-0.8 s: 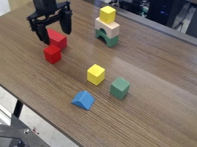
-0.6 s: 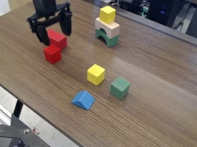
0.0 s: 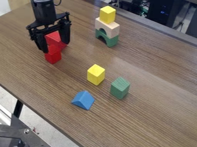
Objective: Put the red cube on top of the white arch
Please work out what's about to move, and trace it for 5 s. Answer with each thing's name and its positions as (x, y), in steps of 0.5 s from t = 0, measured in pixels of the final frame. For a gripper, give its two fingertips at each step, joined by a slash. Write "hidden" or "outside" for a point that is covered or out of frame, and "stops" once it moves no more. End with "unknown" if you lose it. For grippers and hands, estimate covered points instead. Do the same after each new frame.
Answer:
red cube: (52, 54) (52, 54) (53, 51) (61, 42) (88, 28) (107, 24) (111, 21) (116, 17) (118, 15) (119, 16) (120, 17)
black robot gripper: (46, 53)/(66, 44) (47, 61)/(65, 52) (50, 63)/(65, 54) (59, 54)/(73, 44) (86, 41)/(101, 30) (104, 37)/(118, 27) (109, 33)/(123, 23) (114, 29)/(127, 19) (116, 27)/(130, 17) (117, 27)/(130, 18) (118, 28)/(131, 19)

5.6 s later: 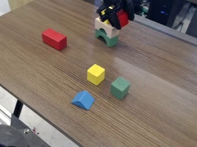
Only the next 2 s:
red cube: (121, 18) (120, 20) (117, 19) (112, 17) (110, 17)
yellow cube: (107, 14) (107, 14) (105, 14) hidden (102, 12)
black robot gripper: (119, 29)/(132, 20) (118, 30)/(131, 21) (115, 30)/(127, 21) (110, 28)/(122, 19) (109, 28)/(121, 19)

